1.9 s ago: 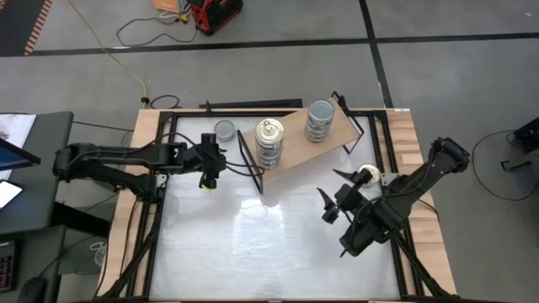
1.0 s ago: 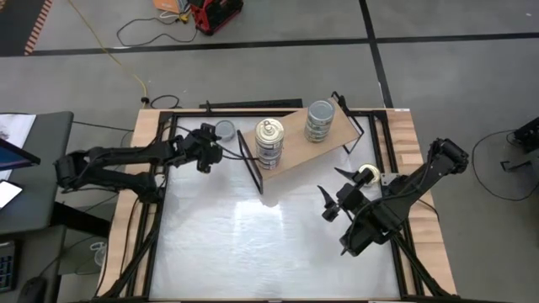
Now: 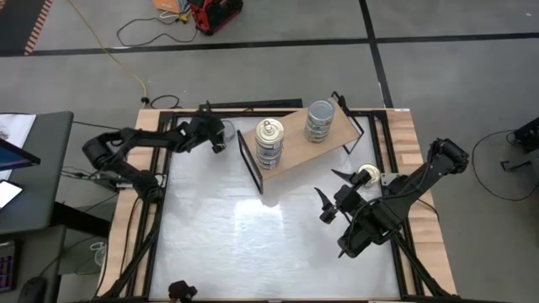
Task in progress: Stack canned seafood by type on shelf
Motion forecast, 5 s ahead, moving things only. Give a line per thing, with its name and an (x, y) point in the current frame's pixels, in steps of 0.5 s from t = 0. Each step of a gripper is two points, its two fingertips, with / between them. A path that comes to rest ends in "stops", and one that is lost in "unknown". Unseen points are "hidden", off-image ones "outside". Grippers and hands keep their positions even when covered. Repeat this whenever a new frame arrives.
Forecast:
silver can with green label: (225, 131) (218, 142) (215, 146) (215, 151) (216, 175) (216, 191) (215, 197) stops
robot's left gripper: (217, 122)/(223, 132) (205, 137)/(212, 146) (203, 138)/(210, 146) (207, 137)/(212, 145) (205, 163)/(210, 171) (212, 182)/(214, 191) (213, 170)/(216, 180) (210, 179)/(210, 189) (210, 180)/(211, 189) (213, 183)/(215, 192) (215, 180)/(216, 189)
robot's right gripper: (316, 187)/(331, 169) (315, 190)/(331, 172) (315, 190)/(330, 172) (315, 191)/(330, 172) (315, 191)/(330, 173) (314, 191)/(329, 173) (314, 191)/(329, 173) (314, 191)/(329, 173) (314, 191)/(329, 173) (317, 177)/(332, 161) (293, 196)/(300, 178)

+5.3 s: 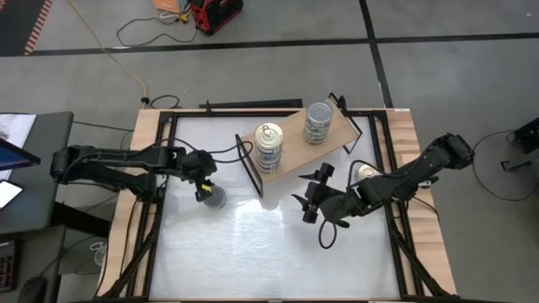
silver can with green label: (215, 197) (215, 197) (215, 197) (215, 197) (215, 197) (215, 197) (215, 197) (215, 198) (214, 211) (216, 211) hidden
robot's left gripper: (210, 176)/(213, 184) (211, 177)/(212, 183) (211, 181)/(212, 186) (212, 177)/(213, 184) (213, 185)/(212, 192) (218, 205)/(216, 212) (212, 205)/(211, 211) (210, 210)/(210, 210) (208, 215)/(208, 215) (218, 225)/(217, 231) (221, 205)/(212, 219)

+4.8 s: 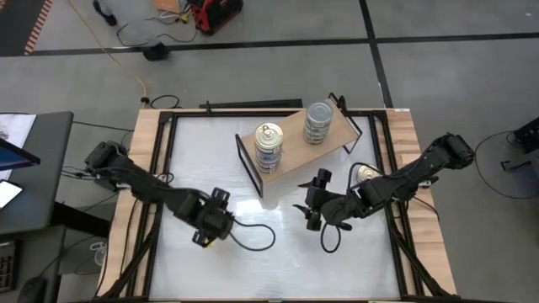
silver can with green label: hidden hidden hidden (257, 215) (262, 214) (270, 212) (278, 209) (279, 207) (280, 205) (296, 190) (315, 162)
robot's left gripper: (224, 211)/(217, 226) (218, 203)/(207, 215) (213, 207)/(208, 213) (246, 215)/(243, 222) (271, 209)/(269, 218) (278, 206)/(276, 217) (278, 204)/(277, 214) (279, 197)/(278, 212) (271, 191)/(269, 211) (257, 183)/(258, 203) (253, 215)/(246, 232)
robot's right gripper: (293, 203)/(298, 184) (292, 199)/(298, 181) (301, 204)/(305, 186) (300, 219)/(303, 200) (293, 228)/(298, 203) (284, 223)/(290, 196) (281, 215)/(284, 197) (282, 212)/(284, 201) (282, 210)/(284, 199) (297, 196)/(301, 184) (317, 168)/(321, 158)

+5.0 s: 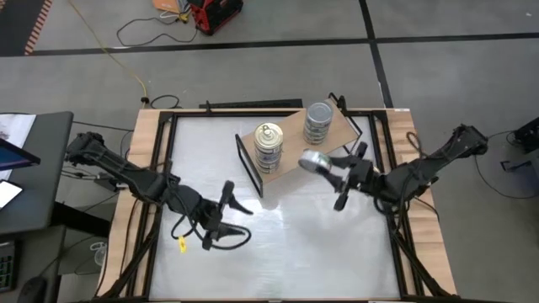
silver can with green label: (315, 162) (328, 130) (324, 113) (320, 109) (322, 107) (324, 108) (324, 108) (323, 108) (325, 107) (323, 107) (320, 108)
robot's left gripper: (253, 215)/(246, 232) (250, 215)/(245, 232) (252, 207)/(248, 223) (252, 205)/(248, 221) (252, 202)/(249, 218) stops
robot's right gripper: (317, 168)/(321, 158) (331, 132)/(335, 125) (325, 115)/(328, 112) (322, 106)/(324, 106) (320, 110)/(321, 110) (325, 106)/(325, 107) (325, 106)/(325, 108) (323, 104)/(324, 108) (322, 102)/(324, 105) (319, 99)/(320, 102) (311, 101)/(313, 102)

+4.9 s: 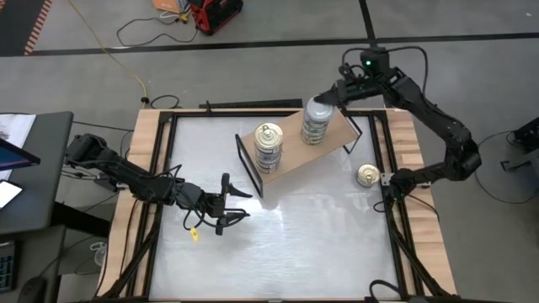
robot's left gripper: (252, 198)/(250, 214) (252, 198)/(250, 214) (252, 198)/(250, 214) (252, 198)/(250, 215) (252, 199)/(250, 216) (248, 218)/(242, 234) (236, 211)/(228, 227) (238, 205)/(233, 222) (239, 216)/(232, 233) stops
robot's right gripper: (313, 99)/(315, 101) (311, 98)/(313, 100) (310, 99)/(313, 101) (311, 96)/(314, 97) (320, 86)/(323, 87) (343, 111)/(350, 106) (353, 161)/(361, 152) (356, 183)/(364, 174) (361, 192)/(370, 183) (370, 179)/(377, 173) (366, 180)/(372, 175)

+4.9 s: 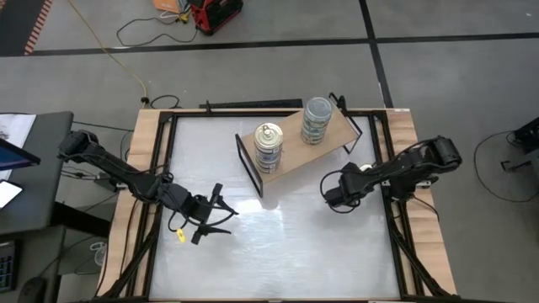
gold pull-tab can: (367, 176) (361, 183) (363, 190) (364, 195) (363, 195) (353, 198) (332, 205) (311, 211) (300, 214) (297, 214) (294, 215)
robot's left gripper: (239, 216)/(232, 232) (239, 216)/(232, 232) (239, 216)/(232, 232) (239, 216)/(232, 232) (238, 216)/(232, 233) (236, 223)/(228, 239) (239, 211)/(234, 228) (251, 217)/(250, 224) (275, 221)/(272, 220) (282, 219)/(279, 215) (287, 217)/(285, 213)
robot's right gripper: (366, 180)/(371, 175) (352, 193)/(357, 189) (344, 200)/(348, 194) (350, 196)/(361, 183) (361, 197)/(372, 186) (355, 201)/(363, 192) (336, 211)/(342, 203) (308, 215)/(310, 207) (300, 218)/(300, 211) stops

